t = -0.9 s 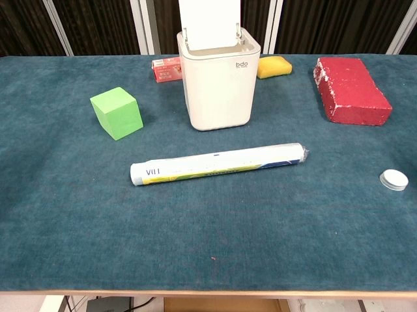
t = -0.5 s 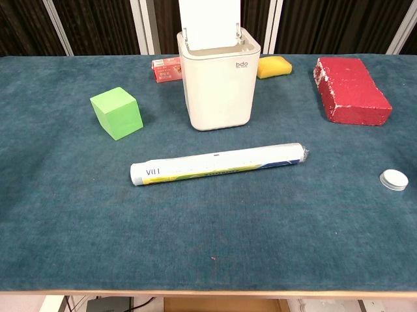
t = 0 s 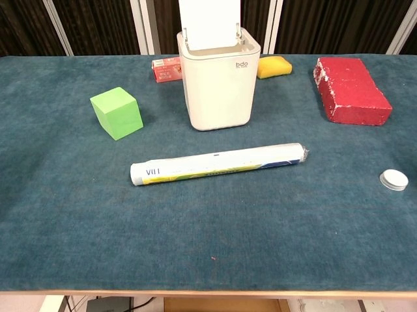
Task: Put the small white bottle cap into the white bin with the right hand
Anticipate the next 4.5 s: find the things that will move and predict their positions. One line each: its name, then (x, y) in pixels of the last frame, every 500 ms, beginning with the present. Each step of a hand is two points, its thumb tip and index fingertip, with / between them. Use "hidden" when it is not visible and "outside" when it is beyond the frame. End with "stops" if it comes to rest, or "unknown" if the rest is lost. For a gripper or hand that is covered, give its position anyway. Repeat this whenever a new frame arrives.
small white bottle cap: (394, 180) (394, 180) (394, 180) (394, 180) (394, 181) (394, 142) (332, 36) (237, 18) hidden hidden
right robot hand: outside outside (413, 174)/(407, 145) (398, 187)/(392, 163) (391, 189)/(394, 170) (387, 151)/(396, 133) (326, 44)/(333, 26) (230, 25)/(242, 8) (213, 46)/(217, 30) (222, 25)/(225, 5)

